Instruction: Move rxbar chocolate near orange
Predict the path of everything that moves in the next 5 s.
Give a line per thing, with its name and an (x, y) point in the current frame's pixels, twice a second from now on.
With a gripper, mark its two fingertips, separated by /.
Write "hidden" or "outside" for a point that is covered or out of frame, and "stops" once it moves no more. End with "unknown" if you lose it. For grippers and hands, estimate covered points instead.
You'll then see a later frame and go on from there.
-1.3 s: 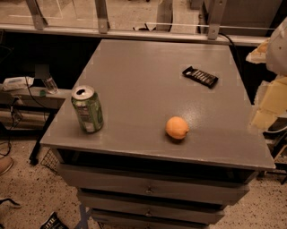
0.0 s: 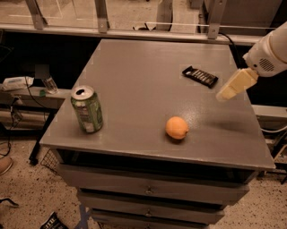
black chocolate RXBAR: (200, 77) (200, 77) (200, 77) (200, 77) (200, 77) (200, 77) (200, 77) (200, 77) (201, 77) (202, 75) (201, 72)
robot gripper with cream fingers: (219, 98)/(244, 57) (217, 96)/(242, 55) (208, 91)/(233, 54) (202, 86)/(228, 56) (199, 84)/(226, 58) (197, 83)/(225, 62) (198, 82)/(220, 65) (198, 81)/(215, 68) (199, 80)/(211, 71) (200, 79)/(208, 71) (201, 76)/(209, 68)

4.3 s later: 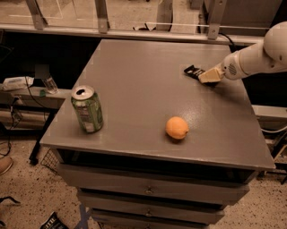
black chocolate RXBAR: (202, 76) (201, 73) (211, 79) (222, 88) (222, 89) (219, 102) (215, 115) (211, 121) (210, 123) (209, 123) (209, 121)
robot gripper with cream fingers: (200, 80)/(208, 72) (201, 77)/(208, 69) (212, 83)/(219, 74) (223, 92)/(229, 80) (223, 93)/(230, 81) (220, 107)/(225, 92) (217, 120)/(220, 104) (211, 127)/(214, 110) (210, 129)/(212, 112) (209, 129)/(211, 111) (209, 127)/(211, 109)

